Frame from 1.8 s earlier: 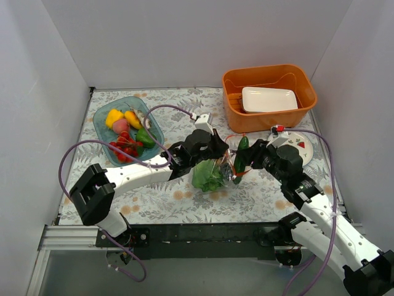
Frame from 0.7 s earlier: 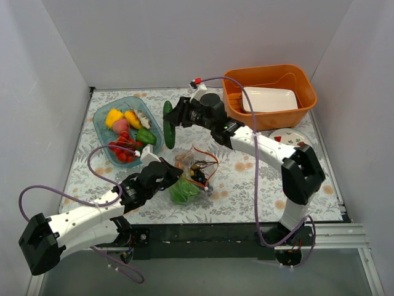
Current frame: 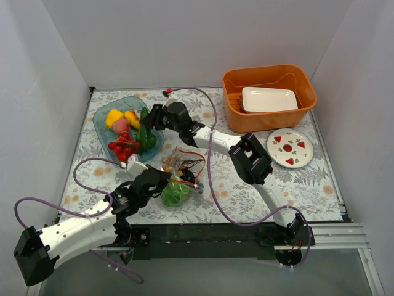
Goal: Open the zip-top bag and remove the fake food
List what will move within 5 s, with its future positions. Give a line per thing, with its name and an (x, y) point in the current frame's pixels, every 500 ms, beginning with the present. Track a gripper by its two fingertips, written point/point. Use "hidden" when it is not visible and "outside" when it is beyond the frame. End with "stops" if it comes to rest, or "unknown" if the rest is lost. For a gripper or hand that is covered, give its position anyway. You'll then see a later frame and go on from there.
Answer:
clear zip-top bag with orange zipper: (182, 178) (182, 178) (180, 176) (180, 176) (181, 175) (181, 174) (182, 172) (207, 153) (215, 154) (212, 163) (209, 165)
green cucumber: (145, 128) (145, 134) (150, 145) (150, 146) (150, 146) (150, 146) (150, 146) hidden hidden hidden (150, 146)
bunch of tan longans: (175, 166) (175, 166) (174, 166) (174, 165) (175, 165) (176, 164) (179, 163) (203, 144) (208, 145) (202, 156) (201, 156)
bunch of dark grapes: (188, 176) (187, 175) (186, 175) (187, 175) (188, 178) (190, 179) (191, 179) (218, 162) (223, 163) (213, 172) (207, 173)
green lettuce head: (175, 191) (175, 191) (174, 191) (173, 190) (172, 189) (171, 188) (172, 187) (210, 166) (225, 165) (222, 173) (220, 175)
robot's left gripper: (169, 173)/(169, 173) (168, 173)/(169, 172) (168, 170)/(168, 170) (169, 167)/(170, 167) (173, 163)/(174, 162) (177, 159)/(178, 158) (181, 158)/(182, 158) (195, 146)/(196, 146) (195, 161)/(200, 160) (194, 145)/(196, 144) (185, 159)/(192, 155)
robot's right gripper: (142, 121)/(147, 121) (142, 128)/(148, 127) (143, 133)/(151, 131) (145, 126)/(155, 124) (167, 122)/(177, 120) (206, 155)/(215, 152) (203, 162)/(206, 162) (215, 141)/(215, 141) (214, 152)/(214, 152) (207, 154)/(207, 154) (202, 154)/(202, 154)

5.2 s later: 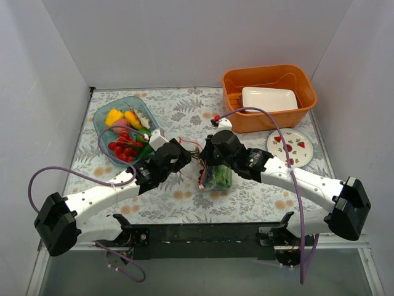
clear zip-top bag with orange zipper: (207, 166) (206, 166) (207, 165) (210, 163) (214, 159) (214, 157) (214, 157) (215, 157) stops
bunch of tan longans: (201, 156) (201, 154) (203, 154) (205, 153) (207, 151) (204, 146) (199, 136) (200, 131) (202, 128) (204, 131) (208, 144)
bunch of dark grapes: (205, 173) (203, 171) (204, 171) (209, 170) (216, 168) (213, 163) (207, 159) (205, 156) (206, 154) (207, 156) (210, 160)
green lettuce head: (219, 175) (217, 176) (219, 176) (222, 173) (226, 169) (226, 167) (226, 166) (226, 166) (227, 165) stops
robot's left gripper: (182, 157)/(190, 153) (182, 152)/(188, 149) (186, 145)/(189, 143) (192, 143)/(193, 142) (198, 136)/(199, 136) (188, 131)/(189, 131) (177, 118)/(178, 118) (189, 118)/(190, 118) (190, 109)/(192, 109) (192, 109)/(193, 109) (194, 130)/(195, 130)
robot's right gripper: (201, 155)/(201, 155) (201, 155)/(201, 155) (202, 155)/(202, 155) (210, 152)/(210, 152) (217, 143)/(217, 143) (219, 142)/(219, 142) (218, 143)/(218, 143) (215, 143)/(215, 143) (215, 142)/(215, 142) (215, 142)/(215, 142) (217, 147)/(217, 147)

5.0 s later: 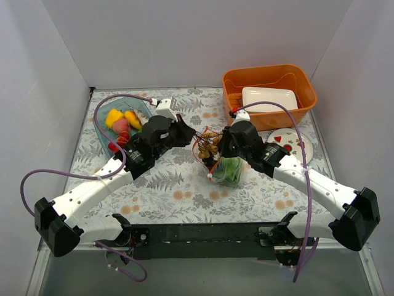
clear zip-top bag with orange zipper: (218, 158) (217, 158) (217, 159) (216, 162) (216, 163) (216, 163) (217, 163) (218, 167) (217, 174) stops
bunch of tan longans: (208, 144) (203, 135) (159, 106) (133, 101) (122, 106) (123, 114) stops
bunch of dark grapes: (210, 160) (209, 158) (209, 158) (207, 161) (206, 162) (206, 162) (207, 162) (208, 165) (207, 169) stops
robot's left gripper: (194, 130)/(195, 130) (185, 119)/(187, 119) (141, 94)/(143, 93) (113, 91)/(114, 90) (113, 105)/(114, 104) (115, 118)/(121, 112) (154, 122)/(160, 120) (201, 152)/(206, 151) (198, 160)/(202, 160) (196, 163)/(200, 162) (198, 164)/(203, 163)
robot's right gripper: (216, 146)/(216, 146) (216, 146)/(216, 146) (215, 147)/(215, 147) (211, 150)/(211, 150) (208, 151)/(208, 151) (210, 150)/(210, 150) (212, 150)/(212, 150) (214, 155)/(214, 155) (212, 167)/(212, 167) stops

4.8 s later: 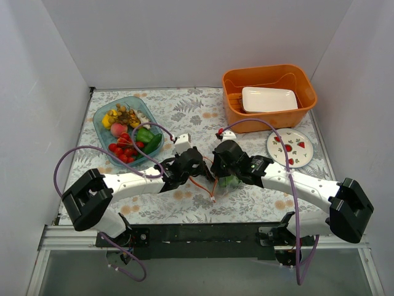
bunch of dark grapes: (207, 171) (207, 171) (206, 170) (205, 169) (204, 167) (202, 158) (200, 150) (175, 134) (145, 123) (126, 127) (124, 129)
robot's left gripper: (197, 163)/(202, 162) (199, 164)/(201, 164) (197, 165)/(198, 165) (201, 161)/(202, 161) (199, 159)/(200, 159) (199, 152)/(200, 152) (196, 140)/(197, 140) (167, 116)/(168, 115) (141, 107)/(142, 106) (118, 125)/(119, 125) (110, 131)/(120, 119)

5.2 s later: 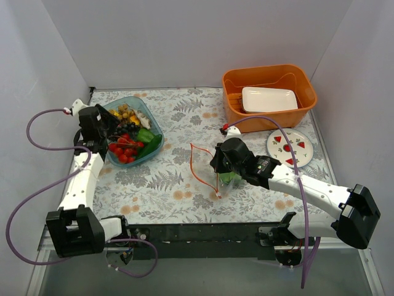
clear zip-top bag with orange zipper: (218, 171) (221, 170) (214, 171) (215, 173) (219, 171) (219, 169) (219, 169) (216, 173) (214, 178) stops
green lettuce head: (230, 170) (231, 170) (223, 173) (222, 174) (225, 173) (223, 173) (221, 172) (215, 176) (214, 181) (217, 185) (217, 185)
robot's left gripper: (108, 125)/(116, 117) (193, 153)/(196, 152) (206, 167)/(209, 166) (200, 172)/(206, 170) (206, 171)/(217, 168) (209, 164)/(221, 164) (215, 161)/(217, 160) (209, 164)/(211, 164) (212, 169)/(214, 169) (215, 174)/(217, 175) (216, 175)/(218, 176)
robot's right gripper: (211, 162)/(211, 162) (214, 162)/(214, 162) (205, 160)/(205, 160) (218, 156)/(229, 155) (234, 162)/(242, 164) (231, 163)/(231, 163) (232, 162)/(232, 162) (234, 162)/(236, 162) (227, 156)/(234, 157) (229, 157)/(237, 159) (236, 161)/(236, 161)

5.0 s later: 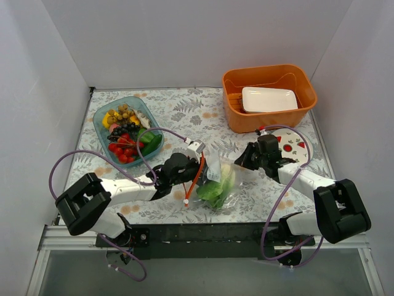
clear zip-top bag with orange zipper: (215, 179) (214, 177) (216, 173) (209, 169) (208, 170) (208, 168) (208, 174) (209, 186) (214, 187) stops
green lettuce head: (218, 185) (208, 179) (198, 170) (192, 157) (189, 149) (184, 134) (178, 124) (166, 121) (149, 124) (142, 128) (142, 129)
robot's left gripper: (216, 175)/(218, 176) (199, 170)/(201, 170) (188, 162)/(189, 162) (182, 150)/(184, 150) (178, 144)/(180, 143) (172, 133)/(173, 132) (173, 121)/(174, 120) (157, 113)/(159, 112) (134, 114)/(136, 112) (129, 122)/(131, 120) (122, 121)/(132, 111)
robot's right gripper: (236, 161)/(236, 161) (243, 161)/(243, 161) (248, 161)/(248, 161) (243, 164)/(243, 164) (244, 169)/(244, 169) (244, 168)/(244, 168) (241, 168)/(241, 168) (243, 167)/(243, 167) (248, 165)/(248, 165) stops

